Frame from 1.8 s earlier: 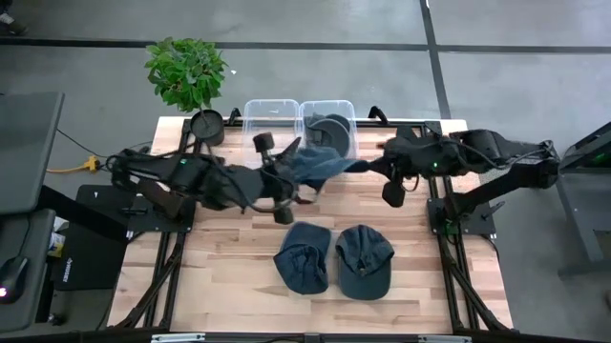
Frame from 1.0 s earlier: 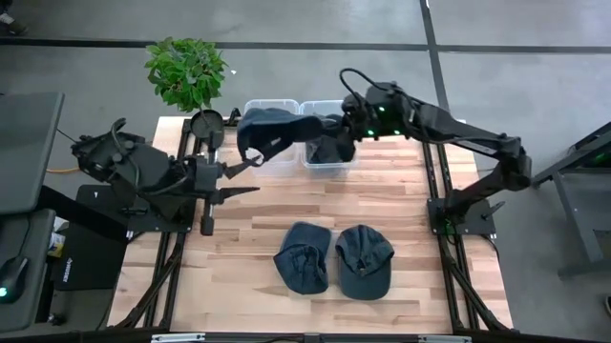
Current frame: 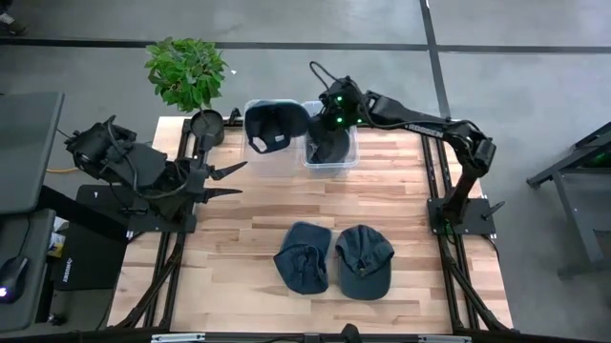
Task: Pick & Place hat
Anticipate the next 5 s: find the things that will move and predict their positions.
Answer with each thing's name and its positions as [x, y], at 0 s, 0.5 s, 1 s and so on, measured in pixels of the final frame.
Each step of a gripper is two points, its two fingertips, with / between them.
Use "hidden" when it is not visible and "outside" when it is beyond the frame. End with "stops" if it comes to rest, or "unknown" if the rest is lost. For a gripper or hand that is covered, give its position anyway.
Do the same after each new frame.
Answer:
robot's left gripper: [243, 189]/[243, 189] [215, 166]/[215, 166] [205, 159]/[205, 159] [205, 159]/[205, 159] [215, 171]/[215, 171] [215, 175]/[215, 175] [208, 176]/[208, 176] [220, 193]/[220, 193] [228, 205]/[228, 205] [235, 213]/[235, 213] [237, 212]/[237, 212]
robot's right gripper: [308, 123]/[308, 123] [309, 122]/[309, 122] [307, 125]/[309, 123] [302, 128]/[306, 123] [324, 163]/[325, 157] [351, 206]/[350, 200] [364, 209]/[365, 204] [368, 202]/[369, 196] [370, 209]/[370, 203] [373, 216]/[372, 210] [372, 214]/[372, 207]

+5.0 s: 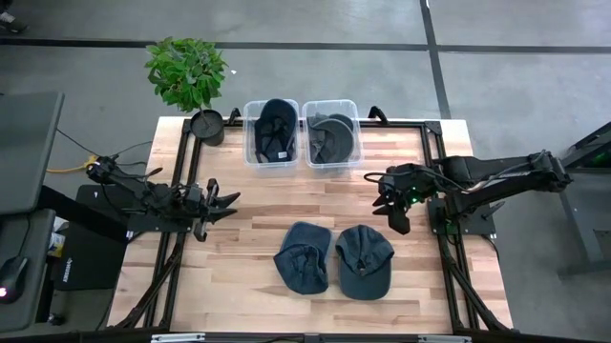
robot's right gripper: [372, 214]/[372, 207] [364, 209]/[364, 201] [360, 214]/[359, 207] [364, 223]/[363, 216] [376, 224]/[379, 220] [388, 222]/[393, 220] [384, 230]/[391, 230] [379, 239]/[392, 241] [382, 247]/[396, 250] [379, 254]/[394, 256] [376, 259]/[388, 260]

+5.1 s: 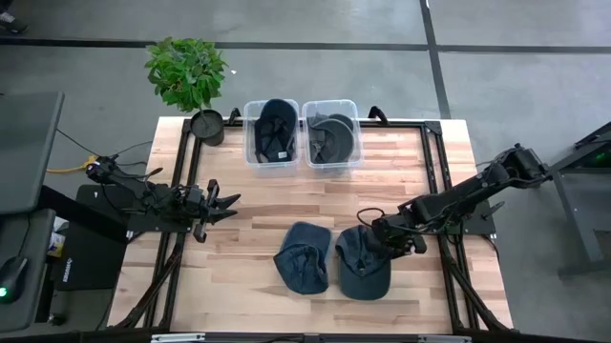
gray-blue cap: [365, 262] [362, 263] [365, 210] [368, 176] [371, 215] [394, 253] [375, 240] [362, 233] [360, 233] [359, 230] [357, 227]
robot's right gripper: [378, 260]/[388, 260] [382, 260]/[382, 260] [384, 231]/[385, 231] [385, 165]/[385, 164] [389, 205]/[389, 205] [402, 235]/[401, 234] [377, 225]/[377, 225] [354, 213]/[352, 211] [355, 216]/[350, 205] [366, 238]/[359, 222] [373, 257]/[363, 242]

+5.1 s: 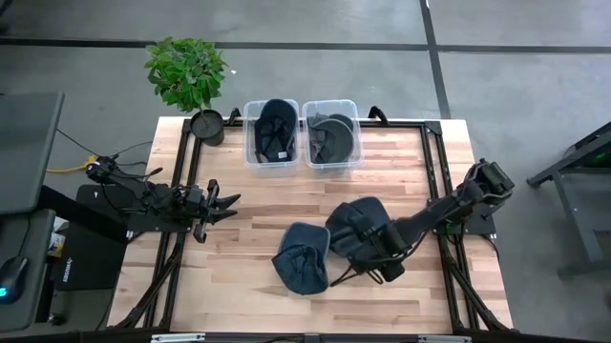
gray-blue cap: [357, 227] [357, 227] [357, 225] [359, 218] [353, 199] [325, 160] [297, 120] [279, 116] [275, 124] [275, 127] [277, 129]
robot's right gripper: [374, 258]/[365, 243] [373, 248]/[366, 234] [367, 241]/[367, 240] [372, 232]/[372, 232] [364, 213]/[364, 212] [342, 177]/[341, 176] [308, 131]/[308, 130] [294, 126]/[293, 126] [289, 134]/[288, 133] [289, 133]/[286, 131] [289, 135]/[284, 129]

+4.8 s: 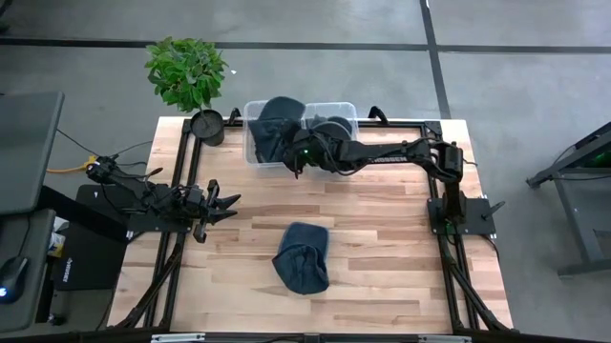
robot's right gripper: [289, 135]/[285, 131] [289, 130]/[283, 123] [298, 115]/[295, 106] [328, 123]/[335, 111] [320, 173]/[327, 161] [329, 254]/[333, 245] [338, 265]/[343, 260] [333, 251]/[340, 246] [320, 261]/[329, 255] [309, 259]/[318, 252] [308, 260]/[317, 252]

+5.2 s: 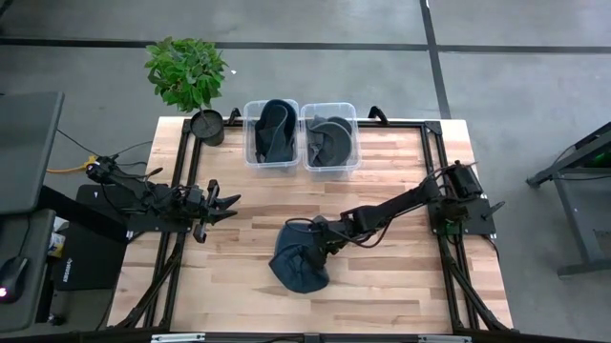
navy blue cap: [300, 258] [300, 259] [301, 260] [302, 261] [289, 241] [286, 167] [292, 119] [277, 108] [258, 106] [266, 110] [275, 114]
robot's right gripper: [307, 261]/[316, 252] [307, 258]/[316, 251] [312, 258]/[315, 256] [311, 254]/[312, 254] [301, 239]/[301, 239] [300, 171]/[300, 170] [304, 125]/[305, 125] [286, 115]/[286, 116] [274, 116]/[275, 116] [283, 127]/[283, 127] [292, 121]/[292, 121]

